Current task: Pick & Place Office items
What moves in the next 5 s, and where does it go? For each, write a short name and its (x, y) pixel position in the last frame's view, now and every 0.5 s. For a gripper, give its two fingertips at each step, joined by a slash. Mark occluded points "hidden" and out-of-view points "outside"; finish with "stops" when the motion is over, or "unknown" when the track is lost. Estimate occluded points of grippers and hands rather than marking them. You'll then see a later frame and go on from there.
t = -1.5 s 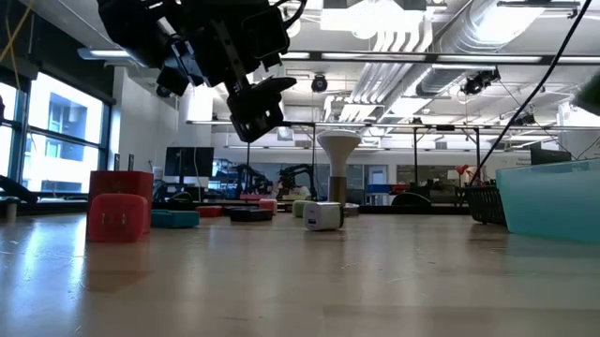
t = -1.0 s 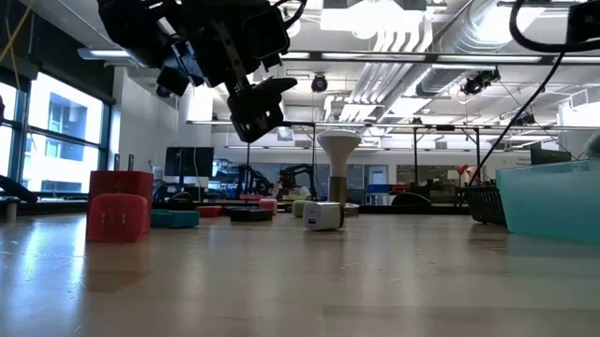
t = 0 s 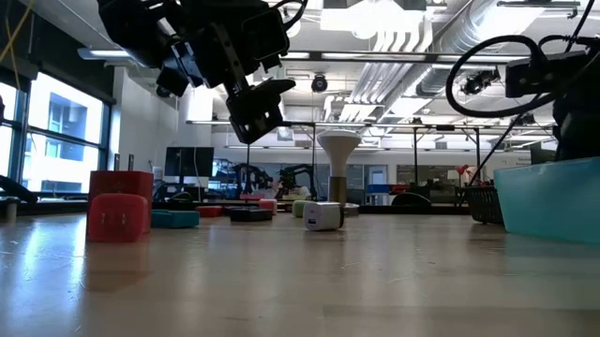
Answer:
robot's left gripper: (288, 85)/(261, 12) (290, 86)/(264, 13) (291, 87)/(265, 15) (290, 88)/(265, 15) (290, 89)/(265, 16) (290, 89)/(265, 16) (290, 89)/(265, 16) (299, 109)/(280, 46) (299, 125)/(288, 85) (238, 139)/(241, 129) (230, 188)/(249, 184)
robot's right gripper: (553, 189)/(553, 179) (576, 189)/(574, 177) (572, 191)/(570, 180) (565, 183)/(563, 168) (566, 186)/(565, 171) (564, 186)/(563, 171) (566, 190)/(566, 169) (573, 177)/(572, 141) (520, 99)/(525, 80) (476, 74)/(486, 61) (471, 75)/(481, 63)

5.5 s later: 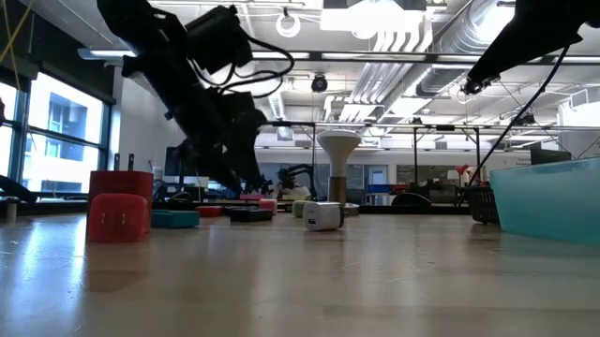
flat black device: (251, 214) (255, 215) (258, 215) (261, 215) (272, 184) (285, 76) (291, 18) (292, 17) (292, 17) (292, 18) (292, 23)
robot's left gripper: (238, 187)/(260, 186) (239, 212)/(261, 213) (238, 215)/(260, 218) (246, 219)/(262, 222) (255, 201)/(262, 206) (279, 75)/(278, 70) (281, 34)/(277, 31) (283, 31)/(277, 23) (284, 35)/(279, 27) stops
robot's right gripper: (470, 74)/(481, 64) (468, 74)/(475, 63) (468, 73)/(474, 63) (467, 72)/(473, 62) (459, 62)/(459, 56) (411, 6)/(396, 13) outside outside/(302, 5) (284, 8)/(287, 26) (283, 14)/(285, 24) (286, 18)/(287, 25)

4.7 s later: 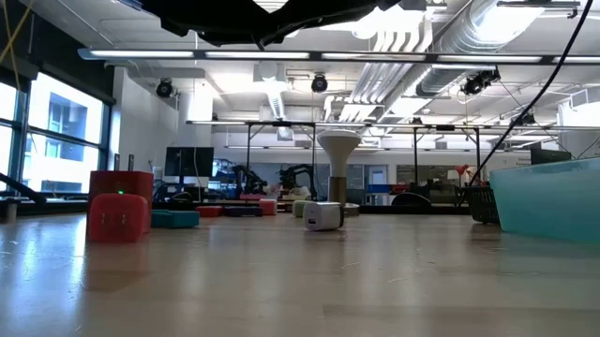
flat black device: (292, 19) (292, 25) (292, 31) (306, 61) (393, 110) (467, 118) (502, 119) (527, 135) (533, 153) (531, 162) hidden
robot's left gripper: (284, 35)/(279, 27) (285, 43)/(281, 34) (286, 49)/(282, 41) (286, 48)/(280, 36) (285, 53)/(278, 42) (285, 62)/(281, 51) (285, 67)/(283, 57) (283, 73)/(280, 64) stops
robot's right gripper: (285, 18)/(286, 25) (288, 23)/(289, 29) (291, 28)/(291, 33) (306, 48)/(303, 51) (392, 109)/(392, 105) (475, 117)/(477, 108) (500, 116)/(505, 107) (534, 135)/(544, 127) (514, 152)/(534, 148) (514, 180)/(535, 174) (511, 178)/(531, 170)

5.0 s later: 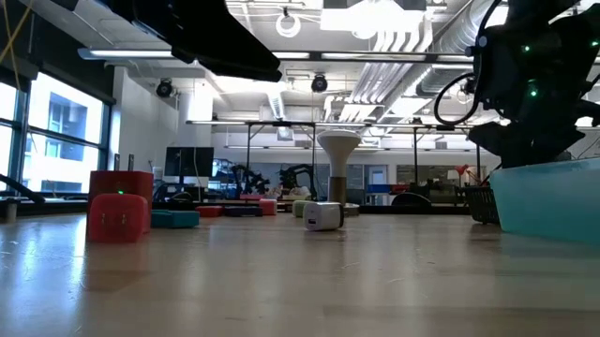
white USB charger: (323, 216) (323, 216) (323, 216) (323, 216) (323, 216) (323, 216) (323, 216) (323, 216) (323, 216) (325, 197) (315, 113)
robot's left gripper: (281, 77)/(278, 67) (278, 82)/(274, 74) (270, 99)/(270, 88) (274, 137)/(280, 117) (303, 166)/(316, 152) (311, 178)/(330, 177) (309, 207)/(328, 214) (314, 222)/(335, 229) (316, 223)/(333, 228) (321, 221)/(328, 225) (303, 93)/(311, 104)
robot's right gripper: (511, 178)/(531, 170) (521, 173)/(541, 164) (481, 132)/(497, 129) (440, 85)/(451, 85) (438, 85)/(449, 85) (438, 84)/(448, 85) (437, 84)/(448, 84) (437, 84)/(447, 84) (437, 85)/(447, 85) (436, 86)/(446, 87) (403, 72)/(413, 83)

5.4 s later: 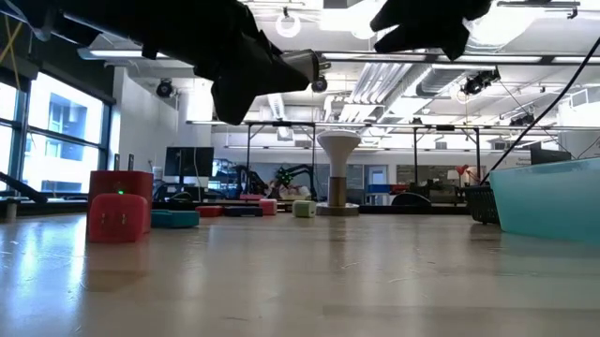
white USB charger: (300, 67) (301, 67) (306, 67) (318, 54) (331, 42) (343, 32) (351, 27) (349, 35) (347, 38) (347, 42) (349, 47)
robot's left gripper: (298, 69)/(305, 81) (298, 70)/(306, 81) (300, 69)/(308, 81) (315, 60)/(322, 71) (342, 33)/(350, 41) (347, 34)/(355, 42) (351, 30)/(359, 38) (349, 38)/(356, 48) (345, 38)/(353, 48) (345, 41)/(354, 52) (347, 42)/(354, 58)
robot's right gripper: (370, 33)/(374, 51) (366, 26)/(370, 46) (350, 41)/(365, 71) (343, 19)/(356, 69) (342, 10)/(352, 63) outside/(344, 51) outside/(321, 57) (312, 13)/(317, 56) (314, 22)/(318, 51) (318, 34)/(320, 52) (319, 41)/(322, 58)

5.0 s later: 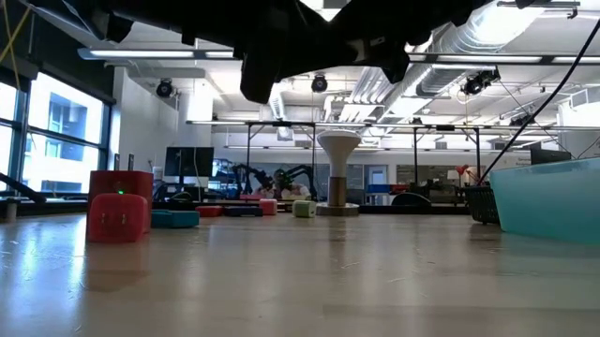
white USB charger: (349, 47) (376, 38) (438, 40) (555, 107) hidden hidden hidden hidden hidden hidden hidden
robot's left gripper: (347, 42)/(354, 58) (345, 38)/(354, 65) (323, 50)/(342, 79) (337, 61)/(358, 77) (338, 87)/(357, 100) (338, 88)/(357, 101) (337, 89)/(356, 103) (327, 99)/(337, 126) (254, 84)/(246, 105) (196, 158)/(161, 166) (187, 168)/(154, 158)
robot's right gripper: (319, 41)/(322, 58) (327, 45)/(331, 59) (422, 22)/(424, 32) (546, 103)/(552, 111) (583, 166)/(595, 166) (562, 190)/(575, 188) (548, 183)/(561, 181) (519, 125)/(529, 131) (513, 100)/(520, 110) (507, 95)/(515, 106) (507, 94)/(514, 104)

